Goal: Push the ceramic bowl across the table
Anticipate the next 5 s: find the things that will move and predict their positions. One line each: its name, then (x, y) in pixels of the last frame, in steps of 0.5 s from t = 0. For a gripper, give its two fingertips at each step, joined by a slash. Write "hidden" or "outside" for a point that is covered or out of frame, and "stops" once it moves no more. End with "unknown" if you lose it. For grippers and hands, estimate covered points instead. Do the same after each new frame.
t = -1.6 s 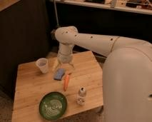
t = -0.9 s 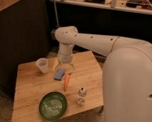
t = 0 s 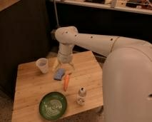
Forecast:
green ceramic bowl: (53, 106) (53, 106) (53, 106) (53, 106) (53, 106) (53, 106) (53, 106) (53, 106) (53, 106) (53, 106) (50, 104)
robot's right gripper: (55, 72)/(72, 69) (55, 73)/(72, 69) (54, 86)/(70, 80) (56, 100)/(61, 96) (66, 104)/(67, 103) (68, 110)/(69, 109) (69, 112)/(70, 111) (69, 115)/(70, 114) (67, 116)/(68, 115) (65, 117)/(66, 116) (62, 115)/(63, 114)

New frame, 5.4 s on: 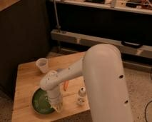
green ceramic bowl: (45, 101) (43, 98) (39, 95) (36, 93) (35, 92) (34, 92) (34, 92) (34, 92) (34, 92) (33, 91) (30, 89)
robot's right gripper: (59, 111)/(59, 110) (55, 107)/(56, 106) (51, 104)/(52, 104) (50, 101)/(51, 100) (52, 97)/(52, 96) (51, 92)/(52, 92) (50, 92)/(51, 91) (50, 95)/(51, 95) (48, 98)/(49, 98) (45, 99)/(46, 99) (42, 97)/(43, 96)

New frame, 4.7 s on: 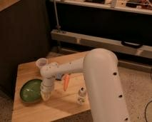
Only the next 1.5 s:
green ceramic bowl: (33, 91) (29, 88) (25, 85) (22, 83)
robot's right gripper: (44, 99)/(45, 98) (40, 96)/(41, 95) (36, 94)/(36, 93) (31, 89)/(32, 89)

